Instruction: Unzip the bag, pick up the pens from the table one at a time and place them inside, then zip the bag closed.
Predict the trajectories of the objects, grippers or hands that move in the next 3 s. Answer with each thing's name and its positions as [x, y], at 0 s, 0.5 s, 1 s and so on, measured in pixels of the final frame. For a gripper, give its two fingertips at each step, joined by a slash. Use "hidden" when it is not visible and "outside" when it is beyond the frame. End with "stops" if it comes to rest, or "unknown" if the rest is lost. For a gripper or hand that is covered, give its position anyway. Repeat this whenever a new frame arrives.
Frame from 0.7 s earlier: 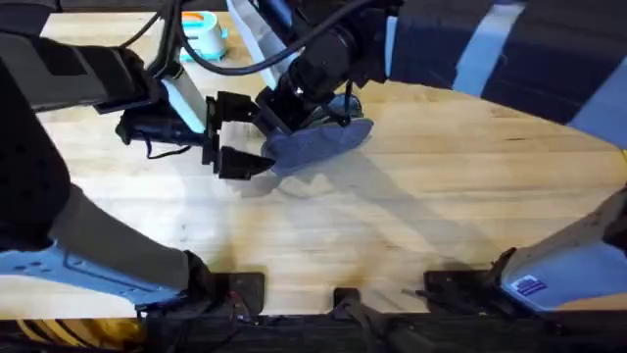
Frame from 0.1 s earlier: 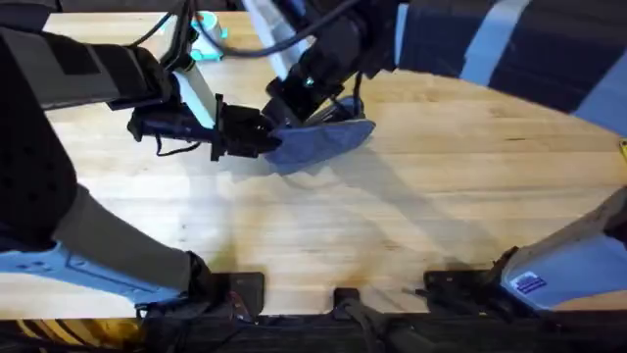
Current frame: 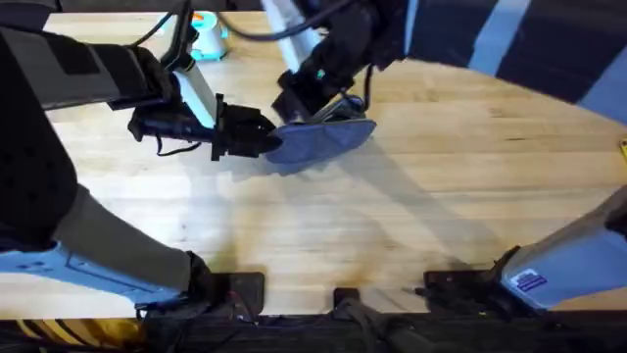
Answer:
robot's left gripper: [282, 136]/[282, 136] [284, 135]/[284, 135] [285, 136]/[285, 136] [283, 139]/[283, 139] [282, 139]/[282, 139] [281, 123]/[285, 153] [280, 120]/[285, 156]
robot's right gripper: [288, 112]/[288, 112] [332, 98]/[332, 98] [395, 76]/[395, 76] [403, 88]/[404, 88] [415, 59]/[436, 60] [426, 36]/[482, 39] [425, 39]/[481, 41]

